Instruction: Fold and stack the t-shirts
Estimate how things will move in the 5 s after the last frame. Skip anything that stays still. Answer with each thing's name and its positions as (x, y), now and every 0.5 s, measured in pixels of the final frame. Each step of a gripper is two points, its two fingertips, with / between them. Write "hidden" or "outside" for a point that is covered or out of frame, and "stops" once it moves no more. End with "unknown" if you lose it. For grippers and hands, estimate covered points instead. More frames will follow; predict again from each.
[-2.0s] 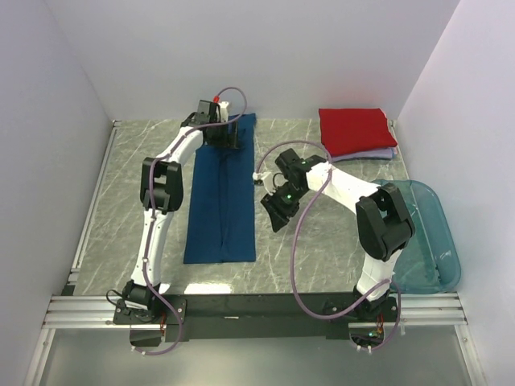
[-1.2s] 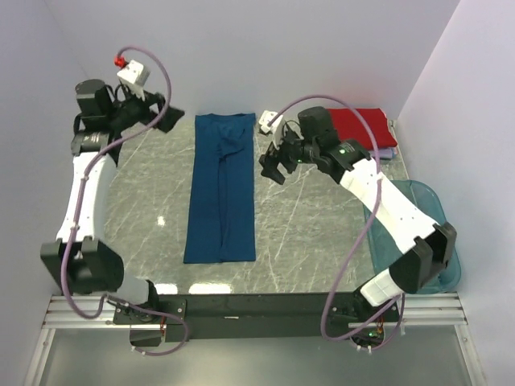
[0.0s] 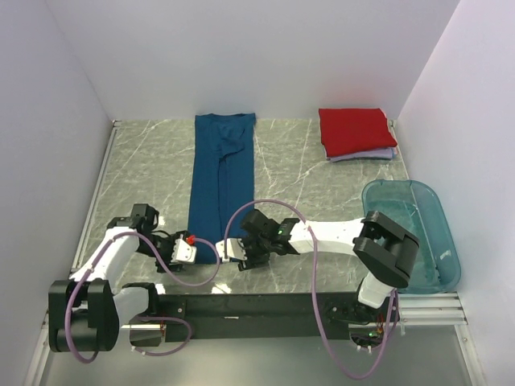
blue t-shirt with white cartoon print: (223, 190) (223, 190) (223, 190) (225, 187) (225, 175) (225, 170) stops
robot's left gripper: (189, 250)/(185, 269) (190, 252)/(186, 265) (190, 257)/(190, 257) (190, 237)/(190, 237) (197, 187)/(197, 187) (199, 173)/(199, 173) (197, 170)/(197, 170) (190, 161)/(196, 177) (187, 186)/(189, 196) (208, 205)/(213, 205) (224, 208)/(227, 197)
robot's right gripper: (250, 265)/(246, 251) (249, 261)/(247, 255) (248, 258)/(248, 258) (255, 245)/(255, 245) (255, 194)/(255, 194) (253, 173)/(253, 173) (251, 175)/(251, 175) (250, 170)/(251, 155) (260, 179)/(260, 174) (233, 197)/(240, 193) (220, 191)/(229, 199)

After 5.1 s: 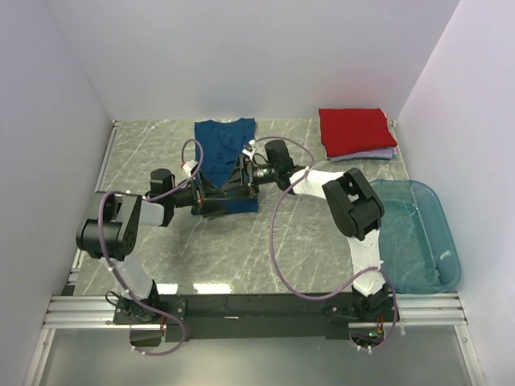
blue t-shirt with white cartoon print: (225, 168) (225, 168) (225, 168) (225, 168) (225, 168) (225, 168) (225, 168) (224, 169) (223, 171) (222, 174) (223, 178)
robot's left gripper: (226, 208)/(229, 197) (223, 213)/(227, 201) (202, 215)/(205, 201) (173, 181)/(188, 190) (201, 205)/(204, 215) (203, 206)/(205, 217) (200, 210)/(201, 217) (200, 215)/(200, 215) (200, 214)/(200, 214) (200, 219)/(200, 219) (200, 221)/(200, 221)
robot's right gripper: (220, 191)/(228, 200) (223, 199)/(232, 211) (235, 202)/(243, 212) (249, 193)/(257, 186) (252, 215)/(253, 210) (250, 219)/(251, 214) (251, 214)/(251, 211) (253, 212)/(253, 212) (256, 214)/(256, 214) (254, 218)/(255, 210) (251, 218)/(251, 218)

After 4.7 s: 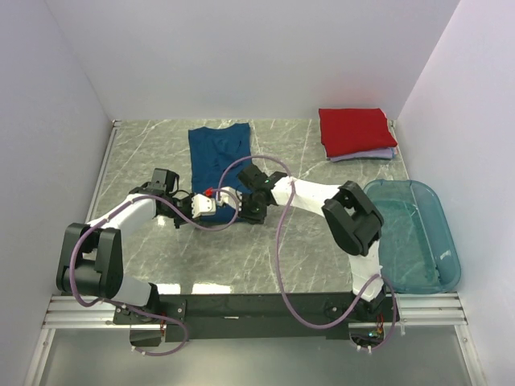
blue t-shirt with white cartoon print: (222, 174) (223, 182) (228, 205) (232, 210) (234, 223) (235, 239) (236, 232) stops
robot's left gripper: (200, 220)/(200, 220) (199, 220)/(199, 220) (199, 247)/(199, 247) (199, 210)/(199, 210) (200, 204)/(200, 204) (202, 232)/(202, 232) (205, 210)/(205, 210) (204, 205)/(207, 209) (225, 195)/(227, 204) (233, 205)/(235, 213) (237, 218)/(237, 218)
robot's right gripper: (252, 223)/(252, 216) (253, 221)/(253, 221) (267, 245)/(267, 245) (259, 195)/(259, 195) (254, 202)/(254, 202) (265, 230)/(265, 230) (260, 205)/(260, 205) (262, 211)/(262, 211) (265, 188)/(267, 187) (255, 179)/(255, 180) (245, 186)/(245, 186)

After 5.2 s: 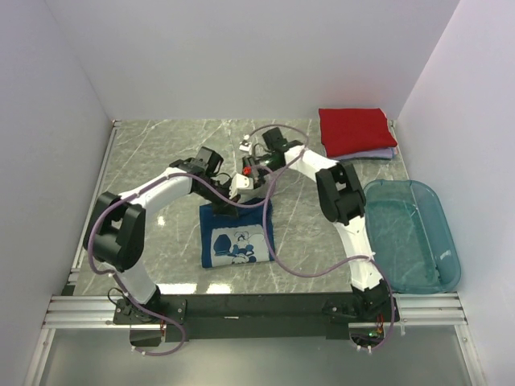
blue t-shirt with white cartoon print: (237, 232) (237, 232) (235, 226) (237, 221) (238, 219) (238, 219) (238, 219) (238, 219) (238, 217) (238, 214) (238, 213)
robot's left gripper: (238, 216)/(238, 216) (235, 209)/(235, 209) (235, 196)/(235, 196) (234, 187)/(235, 195) (208, 171)/(214, 177) (212, 182)/(219, 183) (213, 184)/(220, 184) (217, 183)/(217, 183) (215, 181)/(215, 181) (213, 176)/(213, 176) (210, 174)/(216, 174)
robot's right gripper: (235, 194)/(236, 194) (231, 211)/(231, 211) (232, 213)/(232, 213) (234, 200)/(239, 202) (262, 184)/(270, 181) (266, 197)/(273, 195) (267, 203)/(273, 201) (269, 203)/(269, 203) (272, 201)/(272, 201) (278, 196)/(278, 196) (275, 194)/(278, 193)

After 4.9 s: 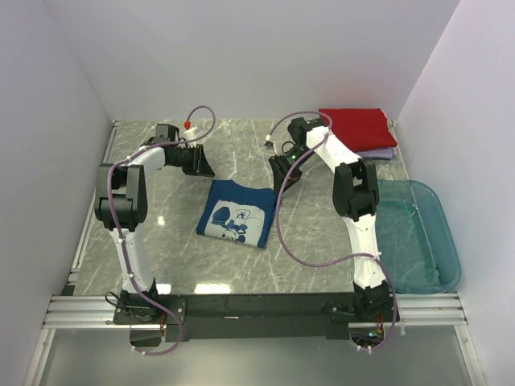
blue t-shirt with white cartoon print: (238, 213) (238, 213) (238, 213) (238, 213) (238, 212) (240, 205) (246, 191) (247, 189) stops
robot's left gripper: (212, 175)/(214, 175) (212, 175)/(218, 175) (217, 180)/(223, 180) (216, 183)/(222, 183) (217, 184)/(220, 184) (215, 173)/(215, 173) (215, 169)/(222, 168) (232, 158)/(242, 153) (225, 173)/(233, 160) (241, 195)/(249, 185) (226, 207)/(233, 194)
robot's right gripper: (275, 194)/(279, 193) (274, 196)/(278, 195) (274, 199)/(277, 198) (276, 197)/(276, 197) (275, 196)/(275, 196) (280, 191)/(280, 191) (277, 175)/(284, 173) (255, 161)/(266, 164) (256, 171)/(266, 179) (245, 196)/(254, 204) (260, 203)/(269, 213)

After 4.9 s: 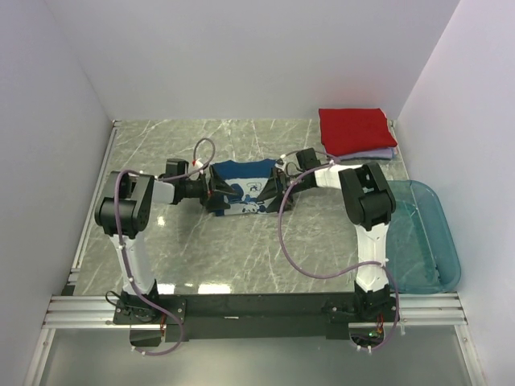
blue t-shirt with white cartoon print: (248, 187) (248, 187) (248, 187) (248, 187) (248, 187) (248, 187) (249, 187) (250, 187) (252, 179) (259, 168) (287, 149)
robot's left gripper: (229, 207)/(236, 194) (206, 190)/(221, 187) (255, 178)/(261, 201) (276, 201)/(277, 209) (278, 210)/(278, 217) (278, 210)/(278, 210) (279, 199)/(279, 199) (279, 198)/(279, 198) (278, 199)/(278, 199) (249, 183)/(258, 202) (224, 188)/(239, 202)
robot's right gripper: (258, 201)/(266, 211) (282, 196)/(292, 206) (286, 188)/(299, 196) (294, 186)/(306, 197) (295, 189)/(306, 201) (293, 188)/(303, 201) (284, 182)/(292, 197) (268, 182)/(273, 195) (264, 177)/(267, 183) (266, 157)/(266, 157) (291, 130)/(291, 130)

